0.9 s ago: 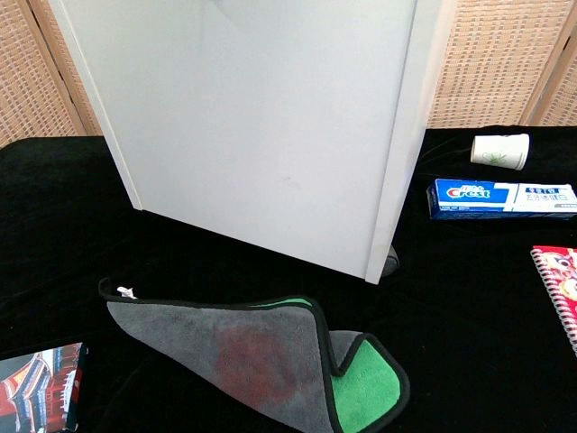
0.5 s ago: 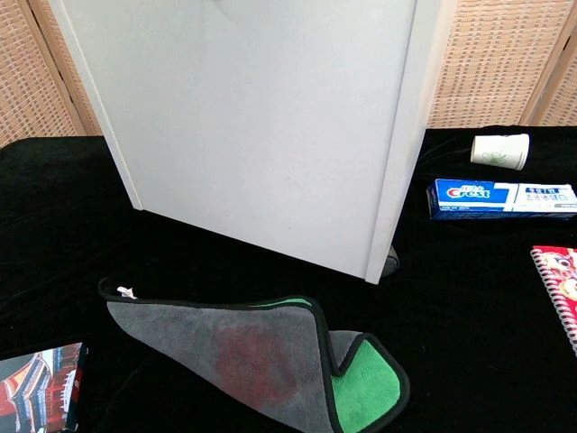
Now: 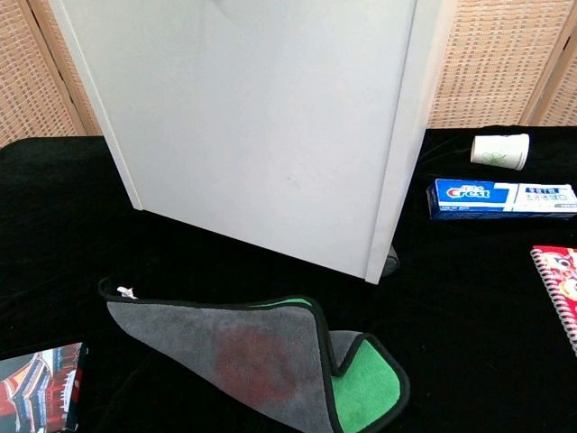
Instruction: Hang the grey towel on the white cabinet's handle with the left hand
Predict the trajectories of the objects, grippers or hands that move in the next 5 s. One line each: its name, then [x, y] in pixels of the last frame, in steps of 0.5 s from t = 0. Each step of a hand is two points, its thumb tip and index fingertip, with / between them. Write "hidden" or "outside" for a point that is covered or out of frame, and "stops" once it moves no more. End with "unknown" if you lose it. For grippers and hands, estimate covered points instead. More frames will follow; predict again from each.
grey and green towel with red stain: [270, 359] [270, 359] [270, 359] [270, 359] [272, 360] [275, 358] [248, 317] [206, 278] [213, 236] [231, 211] [248, 205]
left five-fingered robot hand: outside outside [98, 325]/[145, 266] [114, 340]/[157, 286] [129, 345]/[160, 307] [139, 318]/[155, 301] [129, 235]/[140, 223] [108, 162]/[119, 154] [149, 101]/[160, 94] [191, 69]/[203, 63] [209, 62]/[219, 57]

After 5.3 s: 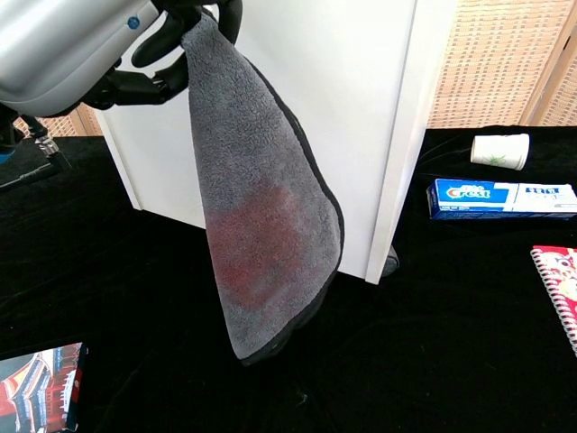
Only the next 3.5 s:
grey and green towel with red stain: [258, 198] [254, 186] [271, 194] [276, 185] [269, 178] [271, 183] [258, 191] [226, 216]
left five-fingered robot hand: [213, 53]/[222, 49] [214, 46]/[226, 41] [227, 49]/[239, 44] [236, 46]/[248, 41] [229, 41]/[241, 35] [230, 47]/[242, 43] [214, 66]/[225, 58] [196, 115]/[197, 14]

